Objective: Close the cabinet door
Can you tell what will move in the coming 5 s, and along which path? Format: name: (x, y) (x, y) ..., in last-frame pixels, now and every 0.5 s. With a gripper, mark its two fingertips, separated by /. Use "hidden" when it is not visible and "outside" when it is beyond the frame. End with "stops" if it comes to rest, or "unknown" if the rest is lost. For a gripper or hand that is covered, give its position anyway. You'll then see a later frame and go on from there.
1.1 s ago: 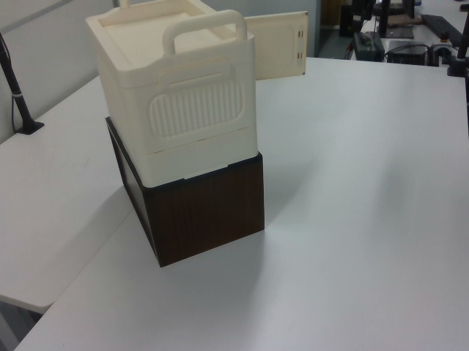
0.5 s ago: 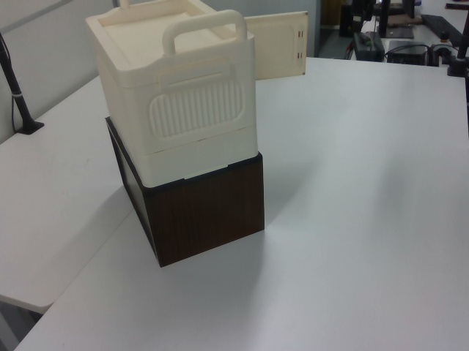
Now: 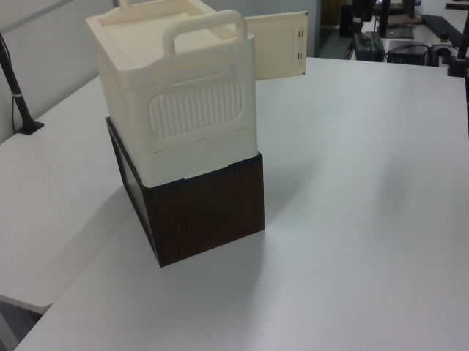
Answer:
cream plastic cabinet door: (256, 48) (256, 48) (256, 48) (256, 48) (256, 48) (256, 48) (256, 48) (255, 52) (252, 60) (248, 64) hidden
gripper: (366, 21)/(357, 32) (366, 21)/(357, 32) (366, 22)/(357, 33) (366, 22)/(357, 32) (342, 23)/(335, 29) (308, 16)/(308, 16) (284, 47)/(284, 47) (270, 62)/(269, 62) (257, 74)/(257, 74) (240, 74)/(240, 74) (228, 75)/(228, 75)

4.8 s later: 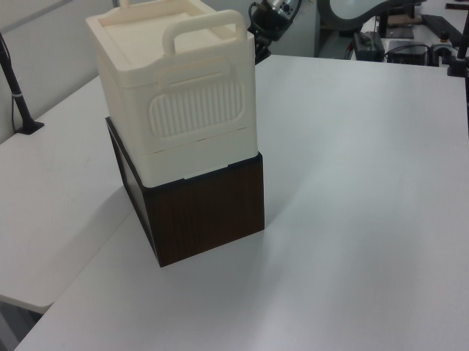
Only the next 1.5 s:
gripper: (226, 78)/(226, 78) (262, 67)/(261, 67) (324, 42)/(312, 46) (374, 9)/(361, 17)

